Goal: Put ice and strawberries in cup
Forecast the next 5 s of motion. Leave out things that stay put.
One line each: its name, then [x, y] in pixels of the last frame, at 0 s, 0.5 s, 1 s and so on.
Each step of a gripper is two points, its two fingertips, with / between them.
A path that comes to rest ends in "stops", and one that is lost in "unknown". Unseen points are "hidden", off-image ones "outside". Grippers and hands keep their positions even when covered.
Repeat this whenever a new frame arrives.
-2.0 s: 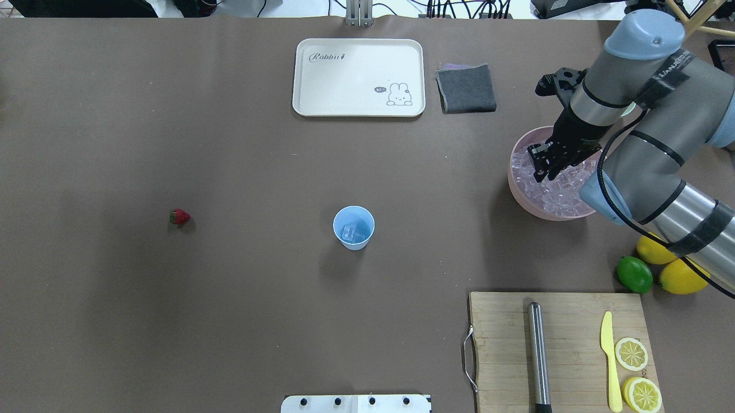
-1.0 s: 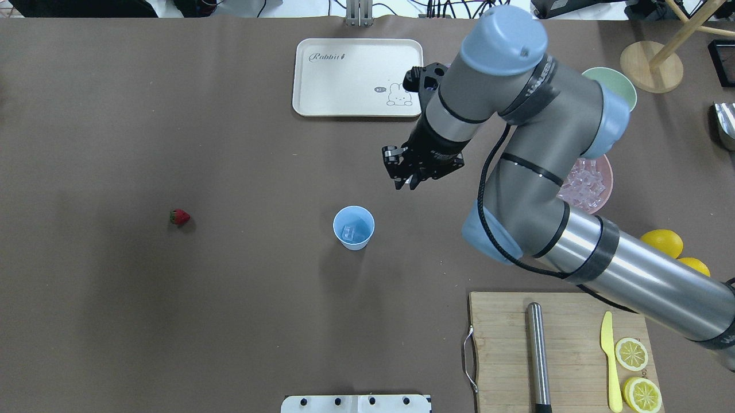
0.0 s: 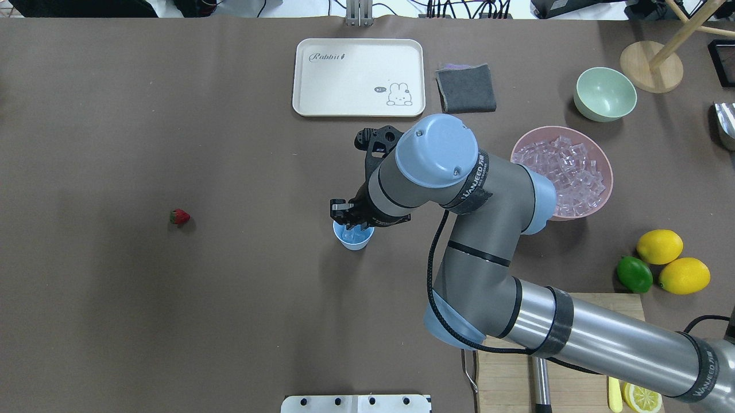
robot's left gripper: outside outside outside outside/[5, 65] [27, 99]/[67, 100] [83, 143]/[119, 142] [127, 173]/[168, 175] [154, 198]/[195, 204] [167, 204]/[207, 211] [168, 206]/[206, 214] [176, 208]/[201, 213]
robot's right gripper: [349, 225]/[360, 225] [344, 228]/[364, 229] [340, 213]/[385, 216] [380, 177]/[424, 184] [430, 147]/[473, 153] [454, 142]/[495, 146] stops

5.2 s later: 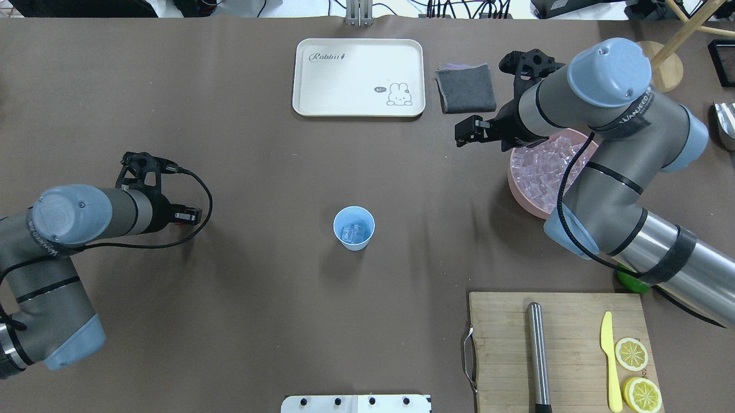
red strawberry: hidden hidden [178, 216] [164, 209] [187, 189] [230, 188] [309, 218] [348, 223] [356, 221] [357, 225] [358, 227]
robot's left gripper: [177, 209]/[198, 213] [171, 208]/[198, 214] [174, 210]/[191, 214] [165, 198]/[179, 201] [189, 173]/[203, 175] [248, 170]/[263, 169] [308, 208]/[323, 207] [341, 217]/[357, 216] [346, 212]/[361, 210] [331, 212]/[368, 208] [281, 162]/[326, 160]

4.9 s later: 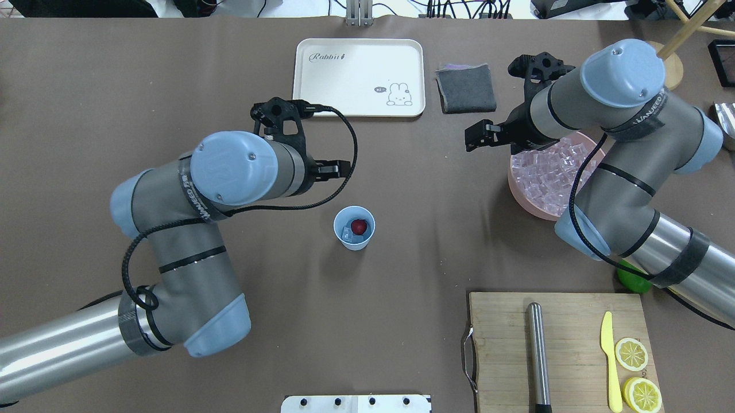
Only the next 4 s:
robot's left gripper: [293, 173]/[339, 170] [241, 127]/[285, 123] [201, 95]/[243, 91] [121, 93]/[164, 97] outside/[31, 116] outside outside outside outside
robot's right gripper: [470, 147]/[510, 150] [530, 125]/[570, 126] [599, 124]/[640, 127] [699, 139]/outside outside outside outside outside outside

